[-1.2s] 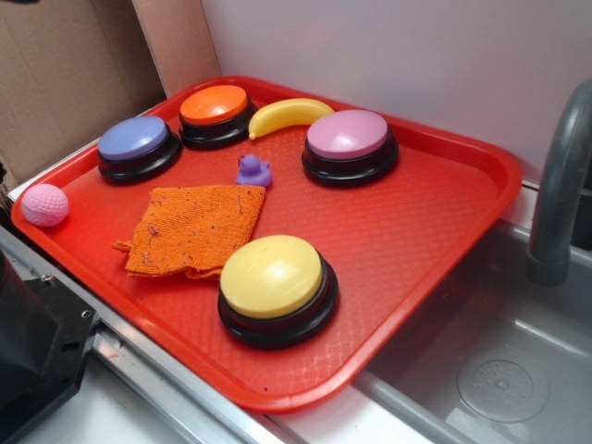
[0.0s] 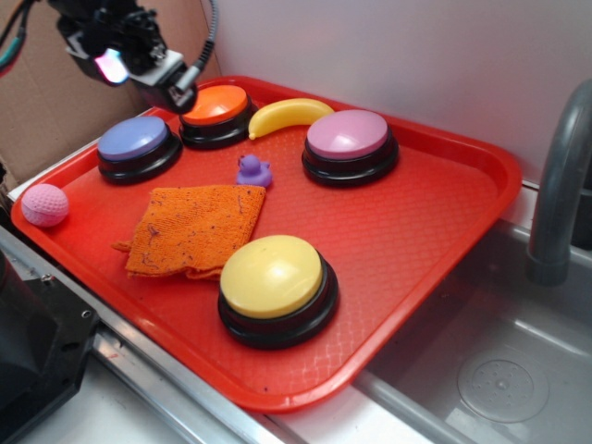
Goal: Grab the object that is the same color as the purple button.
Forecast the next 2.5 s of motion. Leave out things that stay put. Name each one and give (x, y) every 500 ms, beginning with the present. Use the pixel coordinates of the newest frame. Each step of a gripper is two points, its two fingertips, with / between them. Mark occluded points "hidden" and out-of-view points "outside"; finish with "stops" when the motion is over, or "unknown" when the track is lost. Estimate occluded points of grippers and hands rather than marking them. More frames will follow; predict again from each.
purple rubber duck: (253, 173) (253, 173) (253, 173) (253, 173) (253, 174) (225, 117)
robot's right gripper: (128, 86)/(181, 106) (198, 139)/(246, 163) (230, 163)/(274, 189) (243, 168)/(278, 190) (241, 169)/(272, 186) (207, 93)/(243, 102)

